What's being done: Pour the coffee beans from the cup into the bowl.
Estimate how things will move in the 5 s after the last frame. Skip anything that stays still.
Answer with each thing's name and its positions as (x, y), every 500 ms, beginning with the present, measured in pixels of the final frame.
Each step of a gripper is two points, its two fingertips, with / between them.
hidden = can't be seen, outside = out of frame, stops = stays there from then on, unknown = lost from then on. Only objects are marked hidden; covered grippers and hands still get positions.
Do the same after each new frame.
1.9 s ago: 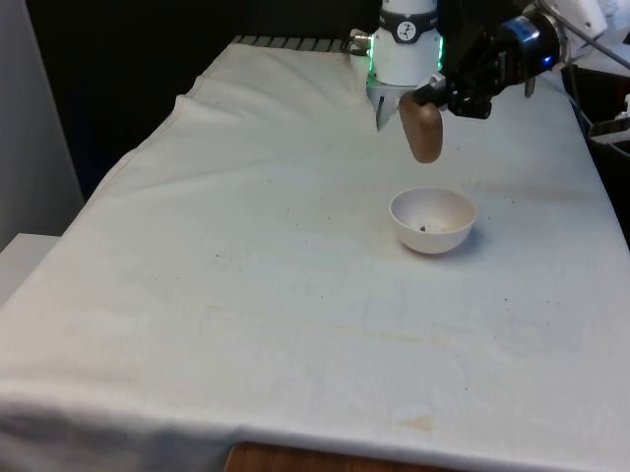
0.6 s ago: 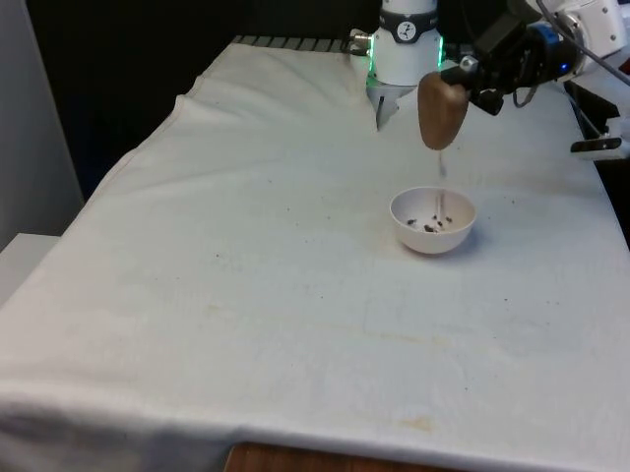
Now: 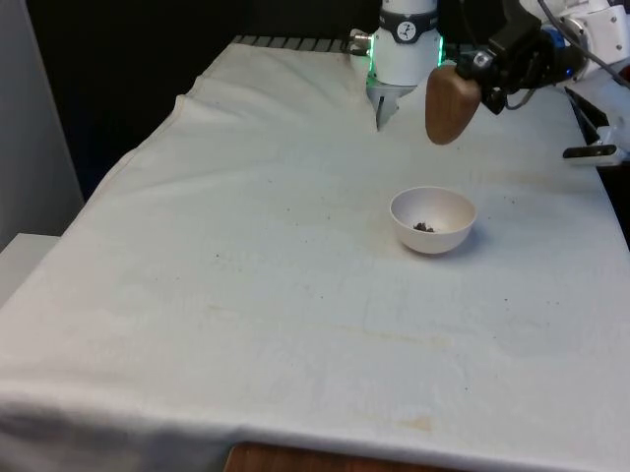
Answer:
brown wooden cup: (452, 103) (463, 99) (457, 101) (447, 100) (433, 94) (414, 88) (397, 89) (382, 89) (369, 89) (364, 92) (359, 96)
black two-finger gripper: (458, 69)/(460, 80) (471, 65)/(471, 76) (463, 65)/(465, 76) (452, 64)/(454, 75) (437, 57)/(439, 68) (417, 47)/(420, 58) (398, 47)/(401, 58) (380, 46)/(383, 57) (364, 47)/(367, 58) (356, 52)/(360, 62) (349, 58)/(353, 67)

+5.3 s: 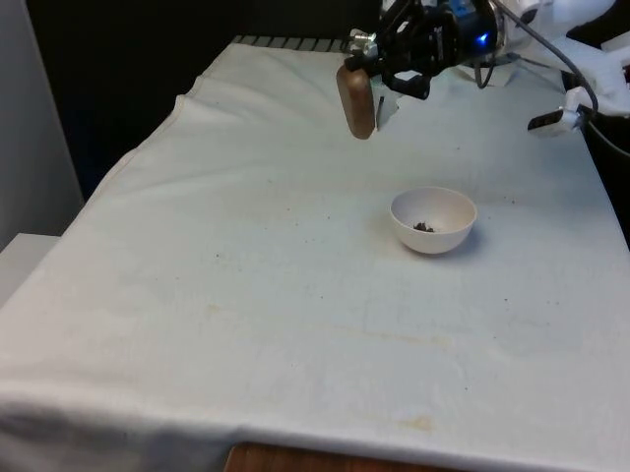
brown wooden cup: (356, 100) (354, 107) (353, 118) (347, 127) (334, 136) (324, 144) (318, 151) (313, 157) (319, 158) (326, 159) (325, 162)
black two-finger gripper: (345, 64)/(350, 73) (342, 72)/(346, 81) (337, 84)/(342, 92) (329, 95)/(334, 103) (315, 105)/(321, 113) (303, 115)/(309, 122) (295, 124)/(303, 130) (287, 133)/(296, 138) (293, 135)/(302, 140) (298, 137)/(308, 142) (296, 143)/(307, 147)

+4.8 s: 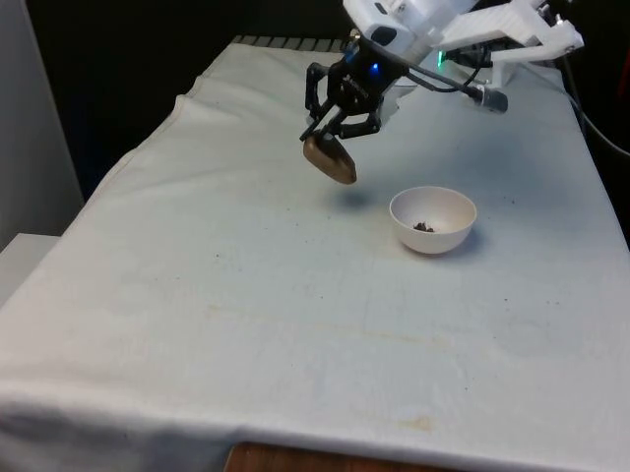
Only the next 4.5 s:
brown wooden cup: (330, 159) (318, 167) (306, 174) (296, 178) (288, 180) (280, 183) (277, 185) (279, 190) (276, 201) (276, 201)
black two-finger gripper: (301, 139)/(312, 144) (289, 149)/(300, 153) (276, 158)/(289, 161) (266, 164)/(279, 166) (257, 168)/(271, 170) (248, 172)/(262, 173) (246, 176)/(260, 176) (247, 181)/(264, 181) (239, 178)/(271, 188) (226, 164)/(281, 186)

